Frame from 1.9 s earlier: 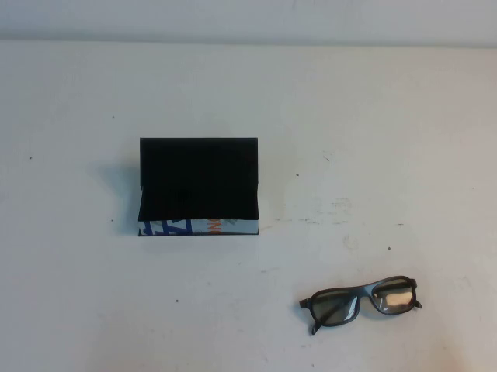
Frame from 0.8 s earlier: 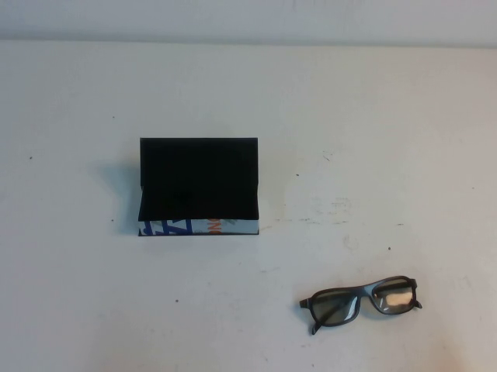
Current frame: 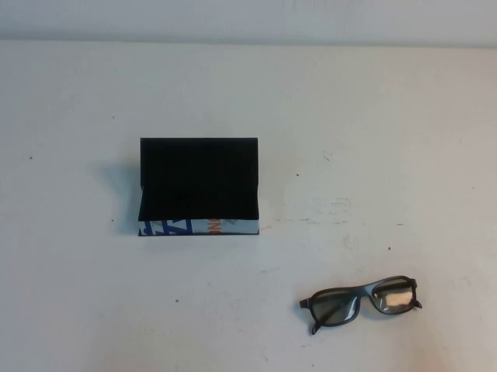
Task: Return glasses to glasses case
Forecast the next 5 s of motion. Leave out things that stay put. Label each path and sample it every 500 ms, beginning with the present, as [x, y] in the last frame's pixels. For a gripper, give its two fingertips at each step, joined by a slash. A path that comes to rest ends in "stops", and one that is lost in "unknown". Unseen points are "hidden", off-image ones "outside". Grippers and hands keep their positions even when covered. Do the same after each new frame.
robot's right gripper: outside outside [474, 283]/[474, 283] [382, 315]/[382, 315] [382, 300]/[380, 283] [369, 298]/[361, 271] [364, 307]/[356, 281] [364, 308]/[356, 284] [362, 313]/[355, 291] [369, 316]/[361, 296] [363, 307]/[361, 302]

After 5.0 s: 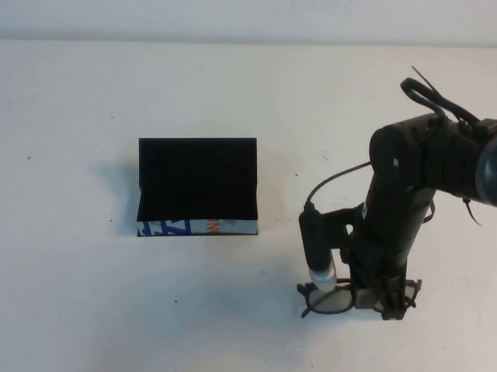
dark-framed glasses: [360, 297] [262, 200] [202, 197] [201, 200] [200, 202] [199, 206] stops
robot's right gripper: [363, 307]/[361, 302] [263, 206]/[263, 201] [203, 200]/[203, 195] [205, 205]/[205, 200] [197, 206]/[197, 201] [199, 212]/[199, 207] [199, 213]/[199, 208] [200, 215]/[199, 203] [204, 192]/[204, 178] [238, 145]/[240, 143] [309, 128]/[310, 128]

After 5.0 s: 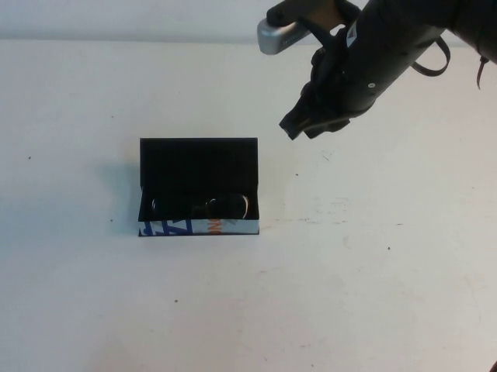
robot's left gripper: outside outside outside [96, 268]/[96, 268] [166, 250]/[166, 250] [168, 244]/[168, 244] [159, 236]/[159, 236] [163, 231]/[163, 231] stops
robot's right gripper: [309, 128]/[310, 128] [289, 124]/[289, 124] [277, 136]/[277, 136] [272, 122]/[272, 122] [270, 100]/[271, 100] [251, 91]/[251, 91] [247, 96]/[247, 96] [242, 90]/[242, 89] [232, 121]/[232, 121] [232, 135]/[232, 135] [231, 144]/[231, 144]

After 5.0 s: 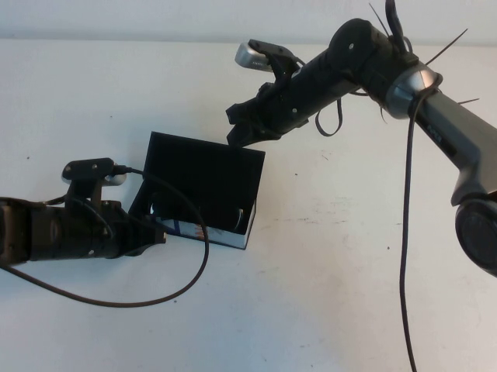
black glasses case: [198, 191] [198, 191] [198, 191] [197, 191] [197, 193] [194, 204] [192, 212] stops
robot's left gripper: [164, 231]/[164, 231] [164, 231]/[164, 231] [164, 231]/[164, 231] [164, 231]/[164, 231] [164, 231]/[164, 231] [164, 231]/[164, 231] [159, 242]/[159, 242] [127, 196]/[127, 196] outside outside outside
robot's right gripper: [231, 144]/[231, 144] [236, 119]/[237, 119] [261, 145]/[261, 145] [241, 145]/[241, 145] [223, 153]/[223, 153] [203, 177]/[203, 177] [196, 205]/[196, 205] [204, 210]/[204, 210] [237, 142]/[237, 142] [355, 224]/[355, 224] [430, 284]/[430, 284]

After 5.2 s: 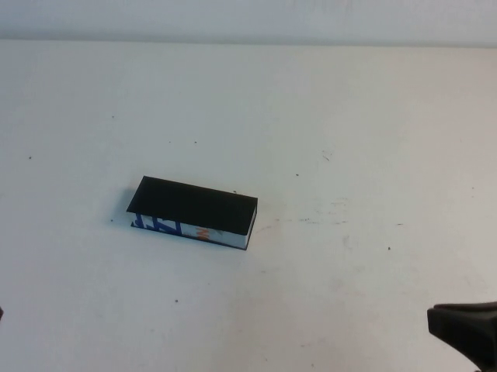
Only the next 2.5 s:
robot's right gripper: [435, 314]/[435, 314] [455, 304]/[455, 304] outside outside stops

